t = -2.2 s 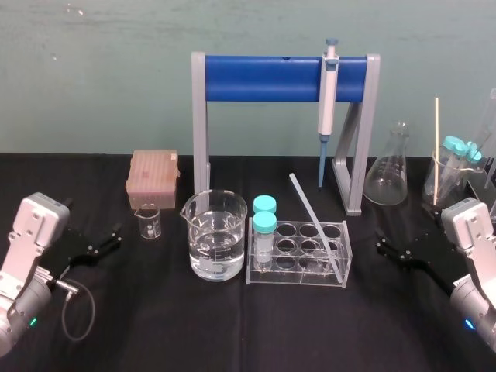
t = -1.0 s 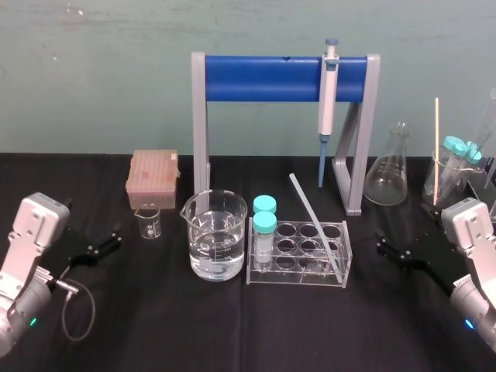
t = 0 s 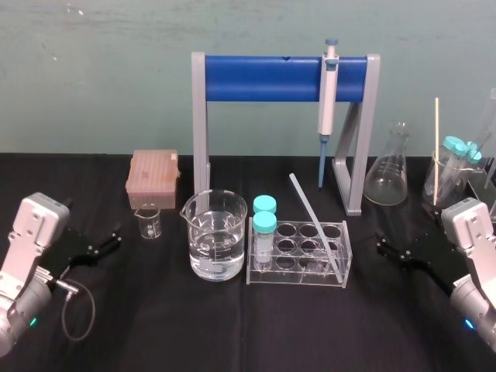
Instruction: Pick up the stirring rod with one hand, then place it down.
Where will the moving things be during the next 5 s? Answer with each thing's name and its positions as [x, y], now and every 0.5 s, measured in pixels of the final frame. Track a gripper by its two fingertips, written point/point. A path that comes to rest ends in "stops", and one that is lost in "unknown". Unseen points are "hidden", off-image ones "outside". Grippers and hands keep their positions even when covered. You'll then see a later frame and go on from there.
white stirring rod: [316, 228] [316, 228] [316, 228] [316, 228] [316, 228] [316, 228] [316, 228] [316, 228] [318, 221] [325, 184] [339, 135]
robot's right gripper: [376, 232]/[419, 211] [366, 222]/[407, 197] [336, 186]/[372, 160] [296, 193]/[323, 169] [280, 215]/[305, 192] [279, 214]/[304, 191] [281, 211]/[300, 194] [288, 206]/[296, 200] [293, 204]/[295, 202] [302, 161]/[304, 159] [332, 83]/[335, 81]

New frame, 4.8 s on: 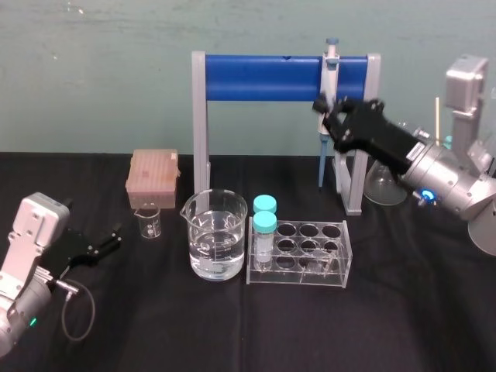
white stirring rod: [333, 135] [347, 134] [348, 138] stops
robot's right gripper: [316, 100]/[319, 97] [336, 108]/[339, 105] stops

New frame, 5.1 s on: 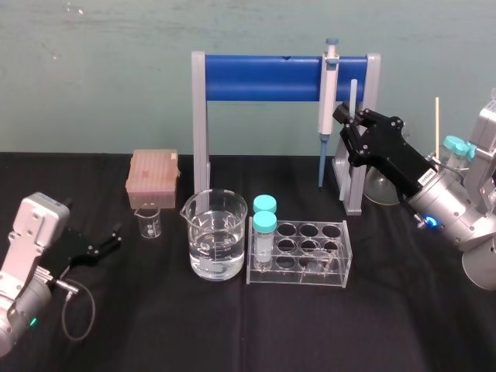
white stirring rod: [348, 139] [346, 150] [338, 174] [334, 188] [329, 203] [324, 213] [320, 222] [317, 228] stops
robot's right gripper: [336, 111]/[339, 109] [334, 121]/[337, 119] [321, 146]/[324, 144] [317, 160]/[320, 158] [310, 179]/[312, 177] [303, 192]/[305, 190] [301, 192]/[306, 187] [294, 196]/[310, 180] [291, 195]/[316, 171] [337, 107]/[375, 86] [374, 180]/[412, 173]

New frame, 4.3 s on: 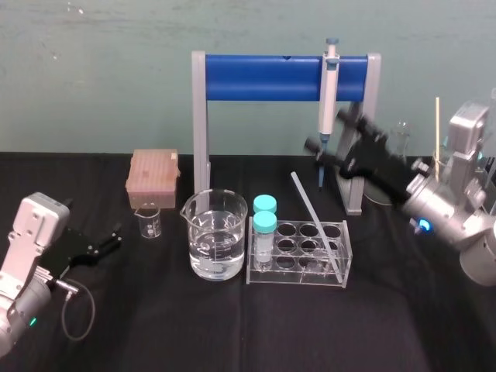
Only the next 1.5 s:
robot's right gripper: [308, 137]/[339, 111] [369, 150]/[407, 141] [374, 191]/[411, 185] [374, 190]/[411, 184]

